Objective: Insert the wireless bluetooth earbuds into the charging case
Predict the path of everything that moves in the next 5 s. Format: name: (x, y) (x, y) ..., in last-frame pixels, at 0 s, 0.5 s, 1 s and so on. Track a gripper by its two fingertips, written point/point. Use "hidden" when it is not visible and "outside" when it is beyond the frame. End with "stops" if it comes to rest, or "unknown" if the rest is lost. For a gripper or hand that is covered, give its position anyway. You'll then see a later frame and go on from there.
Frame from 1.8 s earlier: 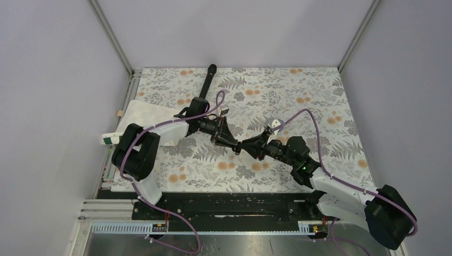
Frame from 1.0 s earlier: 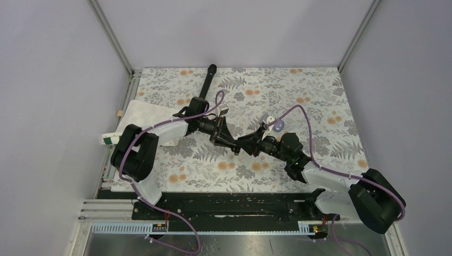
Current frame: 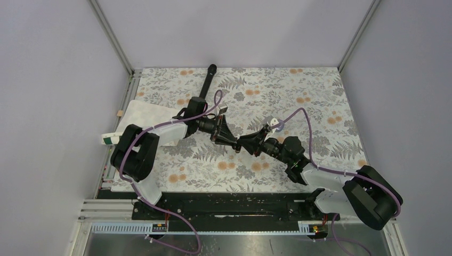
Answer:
black charging case: (237, 147) (238, 146) (239, 145) (240, 144) (240, 143) (240, 143) (238, 146) (227, 151) (221, 152) stops
robot's left gripper: (236, 144)/(238, 142) (237, 141)/(238, 139) (238, 141)/(239, 139) (238, 142)/(239, 139) (238, 141)/(239, 139) (238, 142)/(239, 140) (237, 144)/(238, 142) (224, 148)/(226, 146) (218, 150)/(220, 148) stops
robot's right gripper: (237, 140)/(239, 137) (239, 138)/(241, 136) (239, 138)/(241, 135) (238, 140)/(242, 136) (237, 143)/(246, 134) (242, 133)/(251, 128) (247, 127)/(252, 127) (242, 128)/(250, 127) (241, 142)/(245, 137) (241, 138)/(243, 131) (242, 140)/(243, 133)

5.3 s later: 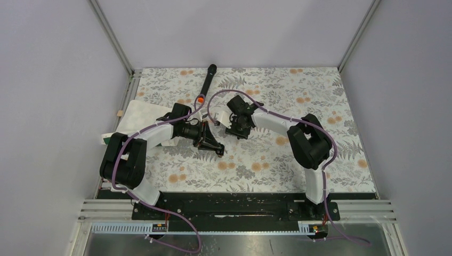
black charging case: (220, 150) (219, 149) (216, 147) (216, 147) (217, 146) (219, 143) (222, 134) (224, 130) (226, 130) stops
black earbud: (239, 137) (239, 137) (239, 137) (237, 137) (231, 132) (227, 123) stops
robot's left gripper: (219, 149)/(220, 147) (217, 147)/(218, 145) (214, 146)/(215, 144) (214, 146)/(215, 144) (214, 146)/(215, 144) (217, 142)/(218, 140) (219, 133)/(221, 131) (222, 127)/(223, 125) stops
robot's right gripper: (241, 138)/(242, 132) (241, 138)/(241, 134) (239, 140)/(240, 135) (237, 138)/(238, 136) (233, 128)/(234, 127) (227, 123)/(228, 123) stops

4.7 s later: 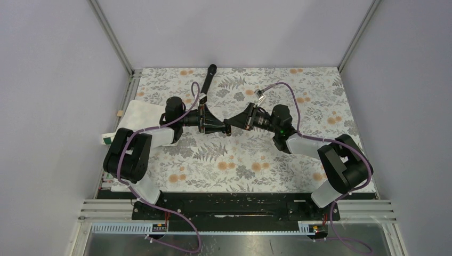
black charging case: (228, 130) (228, 130) (229, 131) (228, 133) (229, 139) (229, 149) stops
robot's left gripper: (225, 128)/(225, 126) (226, 128)/(226, 125) (226, 128)/(226, 126) (226, 129)/(226, 126) (226, 138)/(227, 136) (227, 151)/(228, 150) stops
robot's right gripper: (226, 121)/(226, 122) (228, 124)/(228, 124) (229, 127)/(229, 127) (232, 126)/(232, 126) (237, 131)/(240, 127) (241, 147)/(243, 141) (233, 152)/(236, 143) (230, 150)/(233, 142) (228, 148)/(230, 144) (230, 146)/(231, 143) (236, 145)/(238, 142)

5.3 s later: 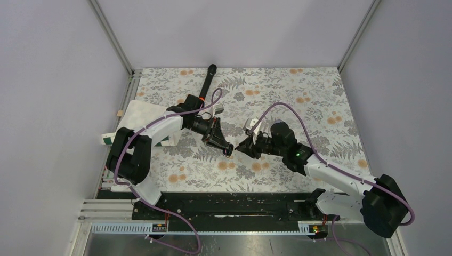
robot's right gripper: (237, 148)/(239, 145) (234, 149)/(235, 146) (233, 149)/(234, 145) (231, 146)/(233, 143) (230, 147)/(231, 144) (228, 147)/(229, 144) (230, 147)/(231, 144) (231, 148)/(232, 145) (230, 148)/(232, 144) (232, 145)/(233, 142) (231, 144)/(232, 140)

